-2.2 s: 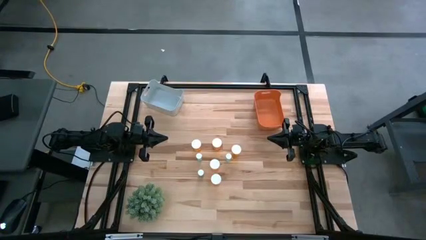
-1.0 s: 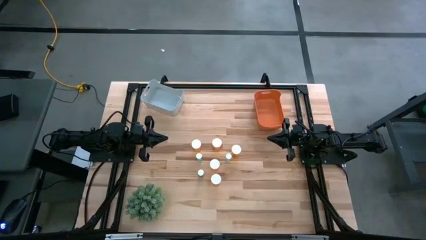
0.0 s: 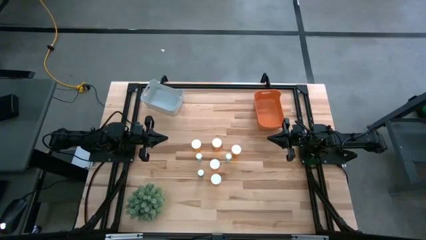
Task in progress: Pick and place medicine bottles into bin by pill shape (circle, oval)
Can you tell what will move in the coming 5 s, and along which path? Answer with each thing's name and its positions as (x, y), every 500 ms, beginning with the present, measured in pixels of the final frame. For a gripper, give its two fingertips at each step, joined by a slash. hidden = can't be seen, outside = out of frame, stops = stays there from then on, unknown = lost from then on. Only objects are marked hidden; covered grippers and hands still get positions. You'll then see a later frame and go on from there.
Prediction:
robot's right gripper: (267, 138)/(267, 138) (278, 124)/(278, 124) (256, 127)/(256, 123) (237, 140)/(238, 129) (235, 147)/(235, 136) (235, 151)/(235, 139) (236, 159)/(234, 147) stops

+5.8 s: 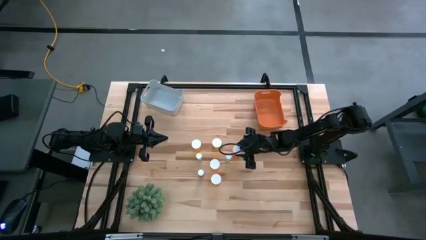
orange pill bottle with white cap: (237, 151) (245, 135) (260, 115) (266, 104) stops
robot's left gripper: (168, 138)/(168, 138) (168, 138)/(168, 138) (168, 138)/(168, 138) (168, 138)/(168, 138) (168, 138)/(168, 138) (168, 138)/(168, 138) (168, 138)/(168, 138) (168, 138)/(168, 138) (168, 138)/(168, 138) (166, 134)/(166, 134) (163, 124)/(163, 127)
robot's right gripper: (235, 154)/(236, 146) (238, 144)/(239, 135) (256, 113)/(262, 107) (267, 102)/(274, 99) (262, 101)/(269, 99) (260, 101)/(268, 99) (259, 101)/(269, 98) (251, 101)/(259, 94) (228, 128)/(231, 116) (224, 133)/(226, 120) (224, 133)/(226, 120)

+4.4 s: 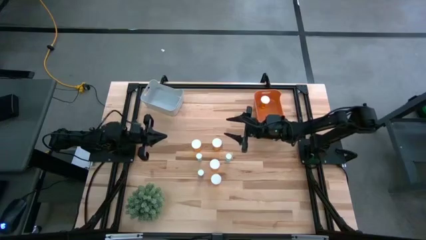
robot's left gripper: (167, 136)/(167, 136) (161, 125)/(161, 126) (184, 126)/(184, 138) (192, 129)/(192, 142) (194, 144)/(192, 158) (199, 150)/(196, 163) (202, 151)/(199, 163) (202, 151)/(199, 163) (201, 153)/(199, 161) (201, 155)/(199, 159) (201, 152)/(200, 156)

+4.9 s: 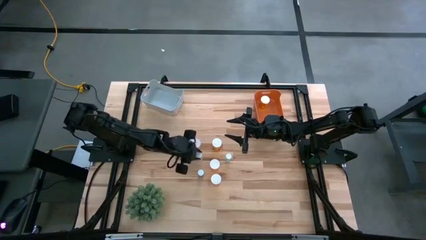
small pale bottle with white cap: (199, 155) (200, 155) (195, 124) hidden hidden hidden hidden hidden (171, 101) stops
robot's left gripper: (201, 153)/(200, 157) (200, 151)/(199, 156) (190, 106)/(192, 110) (169, 91)/(173, 93) (169, 98)/(173, 100) (170, 98)/(174, 101) (170, 99)/(176, 103) (173, 85)/(180, 90) (187, 116)/(188, 125) (187, 122)/(188, 131) (187, 121)/(188, 131)

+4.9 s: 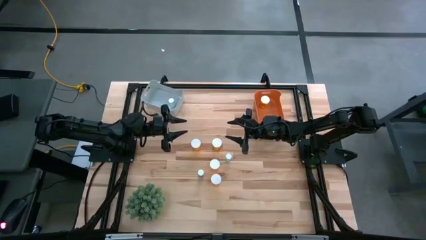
orange pill bottle with white cap: (217, 144) (217, 144) (217, 144) (217, 144) (217, 144) (217, 144) (217, 144) (217, 144) (219, 140) (237, 127) (256, 116)
robot's right gripper: (225, 136)/(227, 123) (225, 136)/(227, 124) (216, 139)/(219, 128) (210, 144)/(213, 133) (213, 146)/(216, 136) (214, 148)/(217, 138) (214, 149)/(217, 139) (214, 148)/(217, 138) (214, 145)/(216, 138) (229, 130)/(233, 123) (265, 108)/(272, 104)

